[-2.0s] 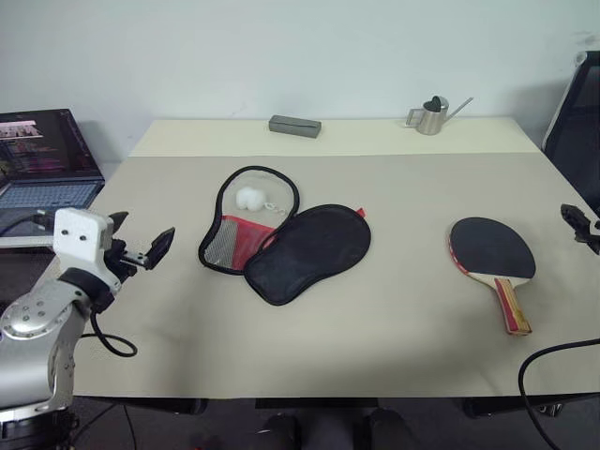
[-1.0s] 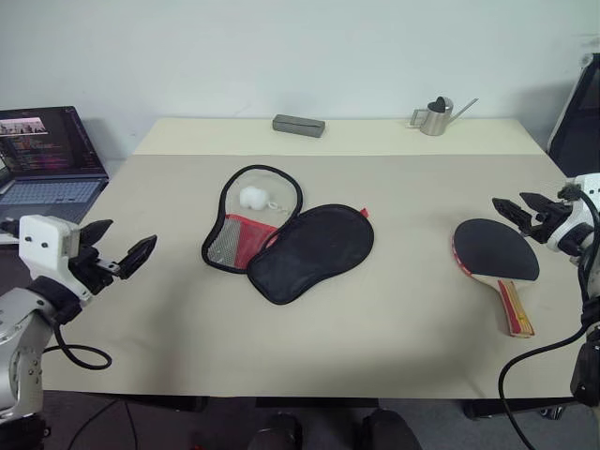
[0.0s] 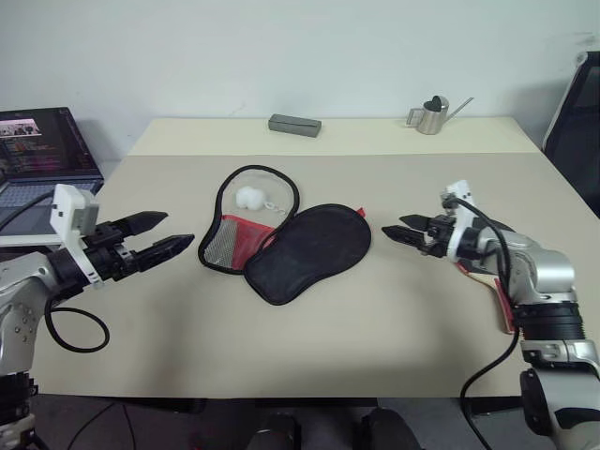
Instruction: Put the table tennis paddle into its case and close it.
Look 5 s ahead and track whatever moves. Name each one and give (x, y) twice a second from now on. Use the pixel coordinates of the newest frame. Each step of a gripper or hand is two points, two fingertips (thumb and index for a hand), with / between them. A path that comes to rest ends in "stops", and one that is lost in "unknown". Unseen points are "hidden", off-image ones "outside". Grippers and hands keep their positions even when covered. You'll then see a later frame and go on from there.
table tennis paddle: (493, 261) (493, 260) (487, 256) (487, 256) (487, 256) (487, 256) (487, 256) (487, 256) (481, 254) stops
left gripper: (168, 215)/(194, 236) (188, 224)/(208, 249) (189, 224)/(210, 251) (190, 231)/(210, 258) (198, 238)/(217, 266) (206, 243)/(225, 273) (219, 239)/(236, 272) (223, 238)/(239, 271) (228, 242)/(244, 274) (233, 241)/(248, 274) (234, 239)/(248, 271)
right gripper: (382, 229)/(399, 218) (350, 239)/(365, 235) (343, 240)/(357, 239) (348, 234)/(355, 237) (354, 224)/(360, 228) (360, 215)/(365, 219) (355, 221)/(361, 224) (350, 216)/(356, 219) (349, 195)/(356, 198) (368, 212)/(375, 210) (358, 239)/(378, 236)

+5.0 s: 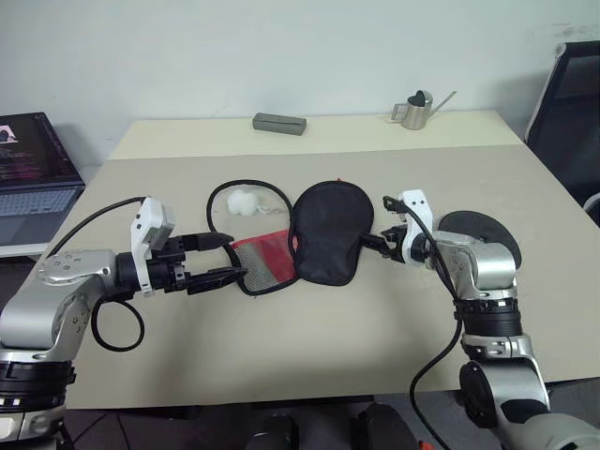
black and red paddle case: (290, 234) (290, 234) (290, 234) (293, 233) (305, 234) (309, 234) (311, 234) (314, 234) stops
white zipper charm: (243, 202) (243, 202) (243, 202) (244, 203) (251, 205) (253, 207) (256, 207) (260, 206) (264, 205) hidden hidden
left gripper: (234, 239)/(248, 271) (233, 239)/(247, 271) (232, 239)/(247, 271) (232, 242)/(247, 274) (236, 247)/(249, 281) (237, 248)/(250, 282) (250, 241)/(263, 275) (273, 228)/(283, 263) (295, 214)/(303, 252) (304, 213)/(312, 250) (312, 209)/(320, 247)
right gripper: (359, 239)/(379, 235) (346, 246)/(363, 247) (340, 249)/(354, 252) (350, 250)/(355, 252) (367, 245)/(372, 248) (363, 239)/(374, 243) (390, 245)/(410, 246) (431, 262)/(459, 261) (472, 280)/(509, 277) (473, 287)/(511, 285) (471, 289)/(509, 287)

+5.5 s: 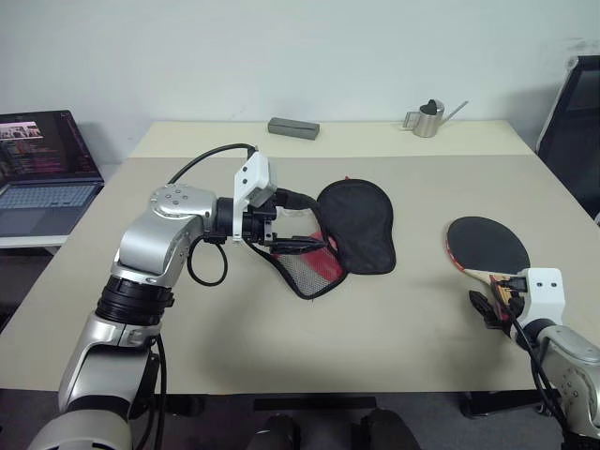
table tennis paddle: (490, 260) (484, 244) (477, 223) (427, 213) (365, 214) (352, 214) (353, 215) (353, 215) (353, 216) stops
left gripper: (320, 204)/(329, 244) (296, 203)/(307, 239) (266, 200)/(280, 233) (252, 197)/(267, 229) (247, 194)/(263, 226) (243, 197)/(260, 229) (241, 198)/(259, 232) (238, 201)/(256, 235) (223, 209)/(243, 239) (206, 228)/(228, 252) (232, 236)/(253, 258)
right gripper: (470, 292)/(506, 290) (472, 277)/(499, 274) (475, 257)/(493, 254) (432, 244)/(448, 241) (374, 239)/(389, 235) (360, 239)/(375, 235) (361, 243)/(376, 238) (350, 232)/(379, 227) (366, 228)/(397, 217) (389, 237)/(412, 213) (397, 227)/(413, 195)

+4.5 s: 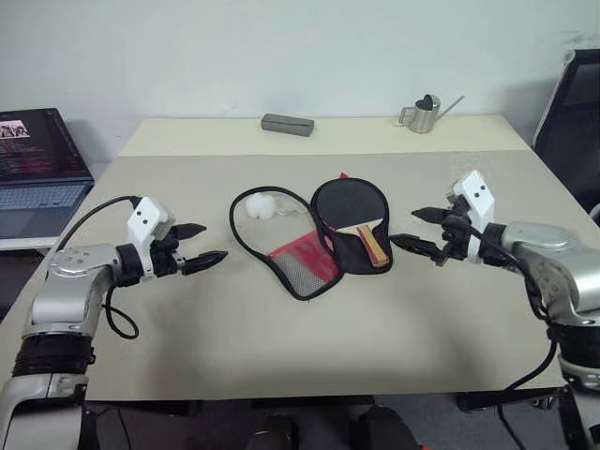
black and red paddle case: (313, 234) (317, 234) (321, 233) (337, 229) (353, 225) (360, 223) (358, 223) (354, 222) (353, 222) (354, 222) (356, 232)
left gripper: (206, 228)/(228, 252) (232, 236)/(253, 258) (254, 219)/(274, 240) (287, 203)/(307, 226) (320, 187)/(341, 211) (301, 191)/(320, 219) (287, 190)/(307, 222) (282, 185)/(302, 216) (277, 184)/(299, 215) (264, 211)/(283, 242) (254, 258)/(265, 291)
right gripper: (389, 237)/(412, 213) (397, 227)/(413, 195) (397, 233)/(412, 199) (396, 233)/(415, 202) (396, 233)/(417, 205) (379, 221)/(402, 208) (372, 219)/(391, 222) (368, 226)/(385, 232) (365, 230)/(379, 237) (368, 232)/(375, 238) (370, 243)/(377, 248)

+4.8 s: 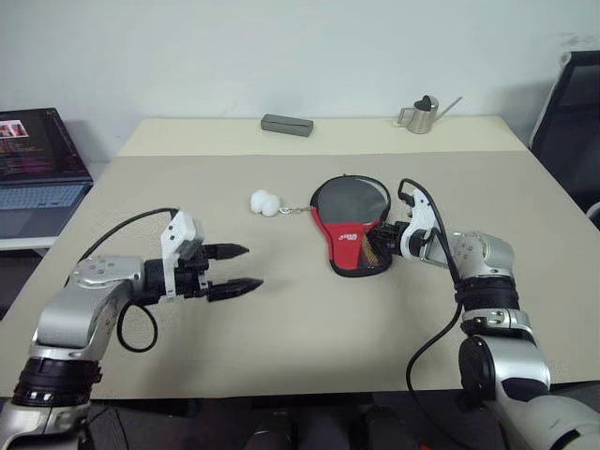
table tennis paddle: (353, 218) (362, 238) (371, 258) (377, 282) (376, 300) (370, 301) stops
black and red paddle case: (352, 223) (362, 245) (372, 267) (378, 295) (378, 316) (370, 316) stops
white zipper charm: (265, 202) (280, 208) (295, 213) (305, 226) (311, 237) stops
left gripper: (249, 250)/(263, 281) (260, 269)/(268, 307) (272, 288)/(272, 332) (281, 300)/(278, 349) (287, 309)/(281, 360) (285, 311)/(280, 362) (280, 302)/(278, 351) (268, 277)/(275, 318) (241, 239)/(259, 270) (244, 219)/(267, 243) (272, 214)/(294, 235)
right gripper: (367, 233)/(373, 238) (376, 257)/(383, 262) (385, 281)/(393, 287) (393, 310)/(401, 316) (392, 333)/(401, 338) (389, 325)/(399, 330) (401, 297)/(418, 294) (386, 276)/(408, 253) (359, 289)/(372, 255) (344, 308)/(353, 271) (339, 309)/(349, 274)

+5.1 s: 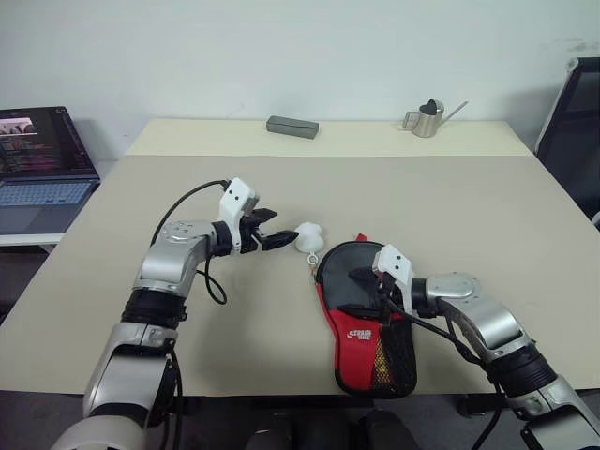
white zipper charm: (309, 237) (313, 236) (315, 235) (314, 235) (325, 228) (329, 217) (329, 202) (339, 201) (336, 202) hidden hidden
white VR controller: hidden hidden hidden hidden hidden hidden hidden hidden hidden (33, 213) (29, 264)
left gripper: (277, 214)/(299, 233) (299, 221)/(319, 240) (310, 230)/(327, 245) (309, 235)/(322, 244) (321, 228)/(332, 236) (326, 217)/(336, 226) (327, 203)/(337, 211) (336, 203)/(345, 210) (336, 204)/(345, 211) (344, 202)/(354, 209) (353, 226)/(361, 231)
right gripper: (337, 307)/(348, 273) (333, 304)/(346, 270) (330, 301)/(345, 269) (331, 294)/(349, 264) (335, 290)/(357, 261) (335, 292)/(356, 264) (333, 296)/(351, 271) (335, 300)/(354, 276) (337, 310)/(362, 287) (332, 313)/(364, 291) (331, 313)/(365, 292)
human hand: outside outside outside outside outside outside outside outside outside (48, 178)/(50, 191) (52, 232)/(72, 255)

